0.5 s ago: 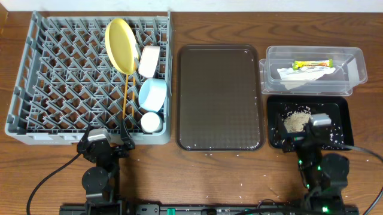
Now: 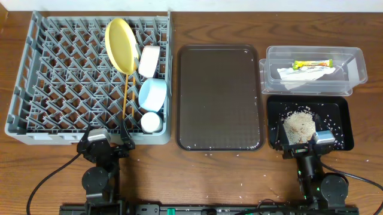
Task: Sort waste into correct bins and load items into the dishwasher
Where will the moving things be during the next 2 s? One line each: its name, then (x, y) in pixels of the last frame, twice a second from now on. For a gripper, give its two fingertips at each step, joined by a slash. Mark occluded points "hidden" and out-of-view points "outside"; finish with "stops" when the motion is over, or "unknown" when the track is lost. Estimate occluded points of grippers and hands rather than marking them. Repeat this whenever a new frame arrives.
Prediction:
robot's right gripper: (280, 119)/(314, 115) (275, 124)/(307, 120) stops

